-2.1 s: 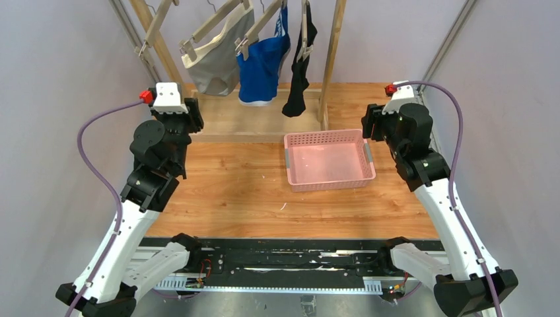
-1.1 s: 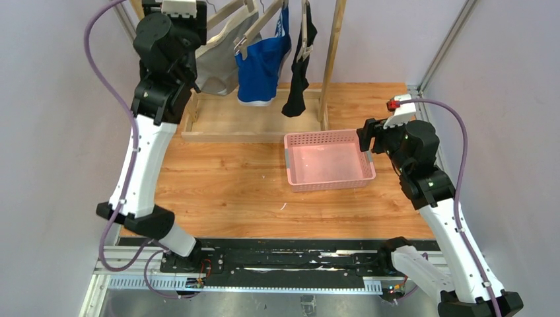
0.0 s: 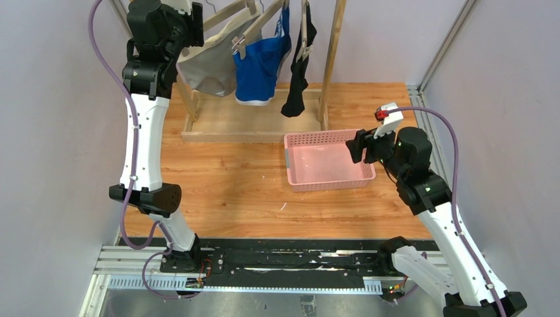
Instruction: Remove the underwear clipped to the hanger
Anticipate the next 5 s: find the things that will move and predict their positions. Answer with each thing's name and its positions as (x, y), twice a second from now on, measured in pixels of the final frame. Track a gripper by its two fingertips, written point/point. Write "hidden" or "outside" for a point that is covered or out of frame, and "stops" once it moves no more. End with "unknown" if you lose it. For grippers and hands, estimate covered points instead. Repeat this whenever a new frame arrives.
grey underwear: (215, 61) (217, 60) (222, 55) (222, 54) (220, 47) (222, 44) (222, 45) (219, 50) (216, 58) (211, 120) (209, 168)
wooden clip hanger: (212, 23) (213, 22) (217, 19) (216, 18) (211, 17) (211, 16) (210, 16) (206, 21) (203, 29) (205, 94) (202, 139)
robot's left gripper: (177, 17)/(200, 21) (181, 19)/(204, 23) (188, 24)/(209, 28) (195, 21)/(212, 24) (203, 21)/(209, 22) (209, 24)/(211, 24) (209, 23)/(211, 24) (205, 18)/(207, 18) (198, 35)/(201, 36) (203, 98)/(205, 98) (200, 149)/(202, 149)
robot's right gripper: (347, 141)/(366, 135) (345, 144)/(363, 137) (343, 147)/(360, 140) (331, 154)/(347, 146) (327, 157)/(342, 149) (326, 157)/(341, 149) (326, 159)/(341, 151) (324, 161)/(339, 153) (325, 162)/(339, 154) (325, 157)/(340, 149) (310, 143)/(326, 135)

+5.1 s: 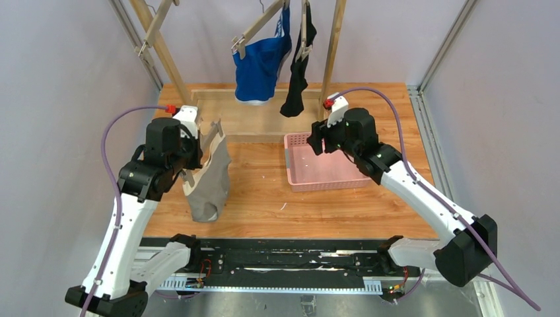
grey underwear: (208, 180) (229, 185) (244, 192) (255, 183) (254, 180) (242, 190) (223, 192) (231, 192) (245, 189) (253, 190) (258, 191)
wooden clip hanger: (201, 151) (229, 163) (244, 169) (254, 160) (252, 158) (251, 158) (250, 151) (253, 138) (256, 127) (259, 122) (262, 118)
robot's left gripper: (200, 152)/(202, 152) (224, 169)/(226, 170) (237, 173)/(238, 175) (245, 162)/(246, 164) (243, 162)/(244, 164) (242, 161)/(243, 163) (242, 155)/(243, 157) (240, 139)/(241, 140) (246, 138)/(247, 139) (248, 132)/(249, 133) (251, 130)/(252, 131)
robot's right gripper: (307, 139)/(322, 131) (294, 135)/(309, 121) (298, 137)/(302, 123) (294, 149)/(294, 132) (289, 151)/(289, 134) (285, 147)/(285, 144) (290, 138)/(297, 121) (302, 142)/(312, 133) (284, 128)/(291, 118) (277, 120)/(283, 108) (267, 116)/(272, 105)

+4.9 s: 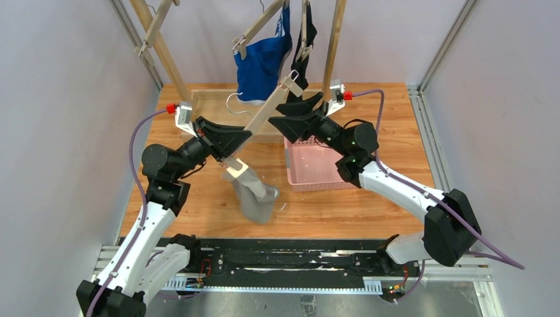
grey underwear: (254, 194) (257, 193) (260, 192) (267, 188) (268, 188) (272, 189) (276, 193) (274, 192) (276, 193) stops
wooden clip hanger: (261, 118) (263, 116) (265, 117) (268, 120) (275, 119) (276, 120) (276, 120) (277, 121) (280, 121) (280, 118) (280, 116)
robot's left gripper: (250, 130)/(250, 131) (252, 131)/(253, 132) (250, 126)/(253, 130) (238, 132)/(247, 138) (239, 143)/(250, 156) (251, 149)/(251, 149) (251, 147)/(254, 162) (249, 145)/(253, 161) stops
robot's right gripper: (270, 117)/(275, 105) (263, 105)/(264, 101) (263, 105)/(264, 104) (266, 109)/(266, 107) (275, 107)/(275, 105) (275, 109)/(276, 107) (275, 109)/(276, 107) (274, 111)/(275, 109) (280, 111)/(280, 109) (276, 107)/(276, 104) (277, 105)/(277, 102)

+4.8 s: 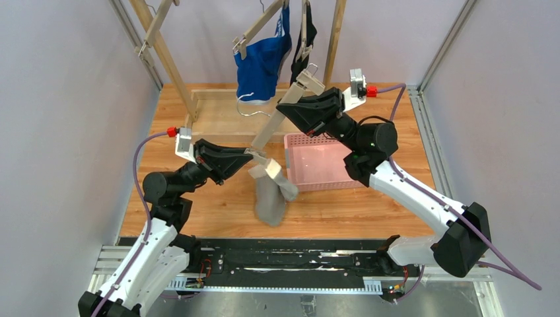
grey underwear: (272, 193) (281, 202) (281, 202) (281, 202) (281, 202) (281, 202) (281, 202) (281, 203) (278, 207) (270, 185) (306, 150)
wooden clip hanger: (281, 116) (279, 116) (275, 118) (271, 116) (267, 113) (249, 108) (200, 131) (190, 134) (197, 118) (195, 79) (199, 48)
robot's left gripper: (252, 152)/(252, 153) (248, 139)/(252, 156) (253, 135)/(256, 146) (255, 136)/(257, 147) (255, 142)/(255, 143) (238, 137)/(239, 137) (193, 161)/(194, 161) (189, 158)/(189, 158) (195, 139)/(196, 139) (191, 98)/(191, 98) (194, 67)/(194, 67)
robot's right gripper: (277, 104)/(278, 102) (277, 106)/(277, 103) (273, 109)/(274, 107) (268, 106)/(268, 104) (265, 104)/(266, 101) (262, 131)/(272, 109) (267, 185)/(282, 161) (268, 215)/(279, 193) (269, 216)/(270, 215) (270, 177)/(271, 176) (317, 124)/(318, 124)

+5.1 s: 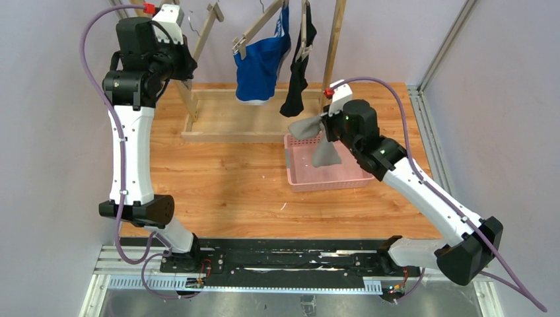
grey underwear: (318, 140) (323, 144) (319, 158) stops
wooden clip hanger: (200, 40) (195, 33) (176, 30) (176, 24) (177, 20) (176, 20) stops
robot's left gripper: (194, 63)/(194, 63) (190, 58)/(190, 58) (175, 49)/(176, 49) (175, 38)/(175, 38) (178, 33)/(179, 33) (172, 36)/(180, 35) (156, 34)/(169, 33) (137, 37)/(150, 37) (210, 17)/(222, 20) (231, 6)/(244, 10) (246, 18)/(258, 22)
robot's right gripper: (324, 119)/(325, 119) (331, 123)/(332, 123) (323, 142)/(327, 140) (315, 154)/(331, 150) (310, 160)/(326, 154) (303, 163)/(318, 155) (300, 165)/(315, 157) (299, 165)/(314, 156) (296, 169)/(312, 158) (291, 178)/(307, 166) (288, 181)/(304, 168)

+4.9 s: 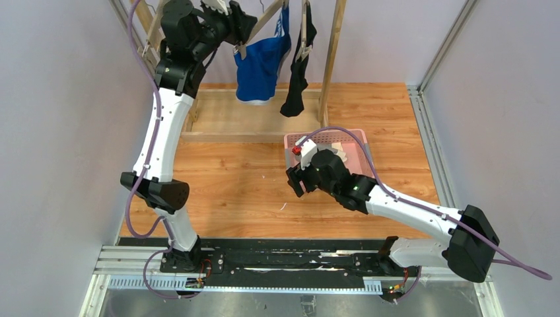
blue underwear: (262, 65) (263, 61) (271, 54) (271, 43) (262, 43) (251, 59) (241, 104) (233, 151) (232, 189) (246, 189) (245, 189)
wooden clip hanger: (261, 24) (262, 21) (266, 17) (263, 13) (252, 14) (242, 29) (238, 75) (236, 124) (239, 163) (248, 163) (248, 164)
robot's left gripper: (244, 13)/(256, 17) (247, 21)/(256, 25) (254, 29)/(258, 31) (256, 28)/(257, 28) (244, 25)/(245, 25) (234, 38)/(235, 38) (218, 103)/(218, 103) (212, 155)/(212, 156) (229, 172)/(230, 172) (233, 173)/(233, 173) (232, 175)/(233, 176)
robot's right gripper: (289, 181)/(304, 168) (288, 181)/(304, 168) (287, 182)/(303, 168) (288, 184)/(303, 170) (287, 183)/(302, 170) (287, 184)/(302, 171) (288, 178)/(306, 162) (297, 146)/(315, 132) (285, 149)/(290, 129) (284, 154)/(286, 132) (282, 153)/(282, 133)

